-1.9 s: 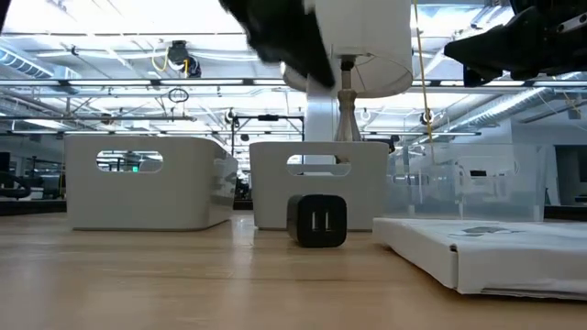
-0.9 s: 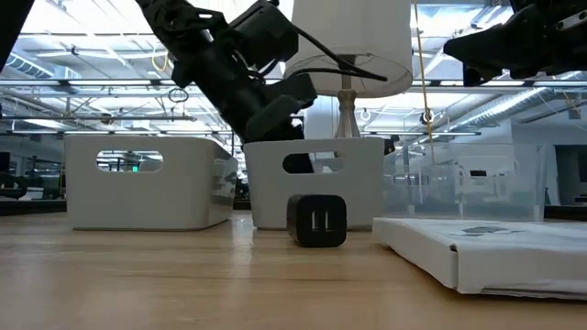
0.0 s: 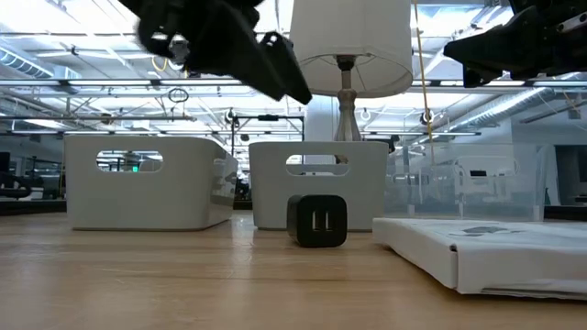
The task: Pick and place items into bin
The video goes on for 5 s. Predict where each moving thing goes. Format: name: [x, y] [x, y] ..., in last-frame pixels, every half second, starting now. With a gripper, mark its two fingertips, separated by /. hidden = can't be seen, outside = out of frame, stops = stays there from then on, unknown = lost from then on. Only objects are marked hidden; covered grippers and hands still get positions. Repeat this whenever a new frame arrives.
black USB charger: [316, 221] [316, 221] [316, 221] [334, 178] [351, 135] [353, 115] [338, 132] hidden hidden hidden hidden
robot's left gripper: [310, 100]/[283, 99] [313, 105]/[262, 126] [347, 165]/[288, 198] [349, 207]/[291, 241] [328, 219]/[292, 236] [364, 75]/[353, 85] [338, 133]/[335, 137] [334, 174]/[331, 179] [333, 175]/[329, 184] [341, 127]/[329, 135] [359, 127]/[327, 148]

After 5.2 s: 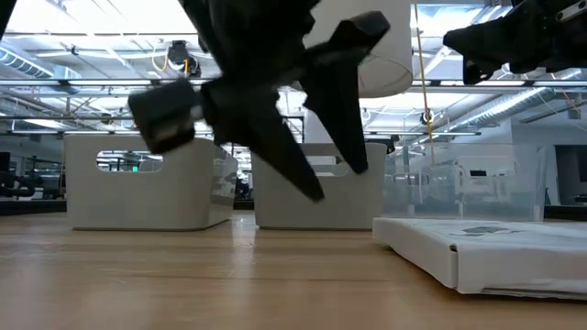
white printed cardboard box: [495, 253] [495, 253] [496, 253] [496, 252] [498, 108] [458, 46] [427, 113] [428, 149] [434, 181] [439, 214] [439, 214]
robot's left gripper: [362, 166]/[322, 193] [398, 157]/[357, 192] [420, 155]/[378, 189] [422, 228]/[392, 253] [402, 178]/[401, 180] [390, 69]/[389, 70] [379, 115]/[378, 115] [391, 131]/[390, 132] [395, 126]/[389, 133] [401, 108]/[394, 119] outside
robot's right gripper: [443, 35]/[443, 35] [444, 44]/[444, 44] [444, 35]/[444, 35] [444, 33]/[444, 33] [444, 33]/[444, 33] [444, 31]/[444, 31] [445, 2]/[445, 2] [438, 14]/[438, 14] [438, 14]/[438, 14] [438, 17]/[438, 17] [437, 37]/[437, 37]

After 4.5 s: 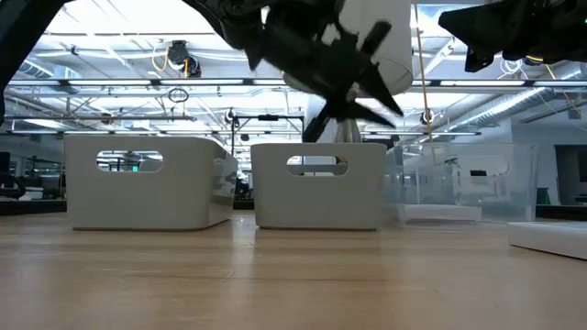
robot's left gripper: [401, 108]/[394, 119] outside [238, 3]/[238, 3] [208, 26]/[208, 26] [211, 33]/[210, 33] [219, 43]/[218, 44] [222, 32]/[222, 32] [221, 42]/[221, 42] [220, 50]/[220, 49] [220, 48]/[220, 47] [222, 37]/[221, 37]
robot's right gripper: [438, 17]/[438, 17] [437, 37]/[437, 37] [441, 55]/[441, 55] [536, 20]/[536, 20] outside outside outside outside outside outside [484, 109]/[484, 109]

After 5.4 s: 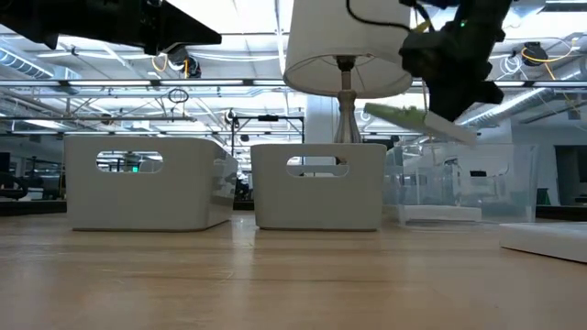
green and white box: [422, 123] [432, 136] [441, 152] [446, 181] [458, 199] stops
flat white box: [559, 241] [559, 241] [559, 241] [559, 241] [559, 241] [559, 241] [559, 241] [559, 241] [565, 240] [552, 147] [479, 97]
robot's right gripper: [430, 131]/[430, 131] [454, 146]/[454, 146] [453, 153]/[454, 153] [447, 160]/[454, 161] [432, 137]/[445, 142] [488, 42]/[489, 44] outside outside outside outside [501, 89]/[501, 89]

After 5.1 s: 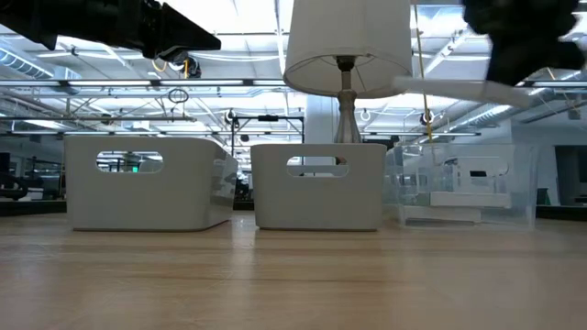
flat white box: [461, 91] [431, 145] [449, 153] [447, 167] [449, 181] stops
robot's left gripper: [221, 43]/[221, 42] [221, 45]/[221, 44] [221, 44]/[221, 44] [221, 44]/[221, 44] [221, 44]/[221, 43] [221, 45]/[220, 45] [220, 42]/[219, 41] [217, 13]/[216, 13] [213, 49]/[213, 49] [181, 50]/[181, 50] [171, 82]/[171, 82]
robot's right gripper: [484, 97]/[484, 97] [450, 141]/[450, 141] [471, 147]/[471, 147] [470, 159]/[473, 159] [467, 171]/[479, 173] [445, 137]/[465, 145] [422, 64]/[422, 64] [425, 70]/[425, 70] [436, 76]/[436, 76] [455, 74]/[455, 74] [459, 83]/[459, 83]

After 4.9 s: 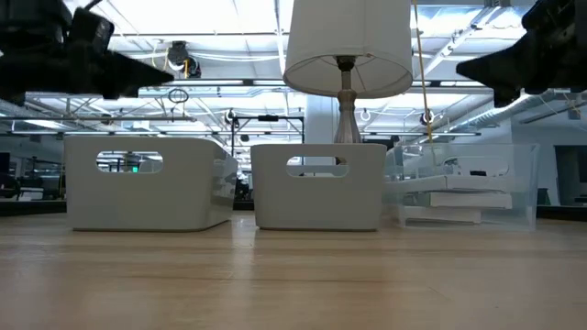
robot's left gripper: [174, 75]/[174, 75] [172, 89]/[172, 89] [171, 92]/[171, 92] [174, 104]/[174, 104] [165, 93]/[165, 93] [159, 86]/[159, 86] [157, 89]/[157, 89] [154, 106]/[154, 106] [154, 109]/[153, 108] [157, 97]/[157, 97] [157, 100]/[155, 99]
robot's right gripper: [458, 83]/[458, 83] [454, 92]/[454, 92] [444, 96]/[444, 96] [442, 99]/[442, 99] [444, 96]/[444, 96] [446, 97]/[446, 97] [447, 97]/[447, 97] [447, 97]/[447, 97] [457, 103]/[457, 103] [446, 96]/[446, 96] [445, 85]/[445, 85]

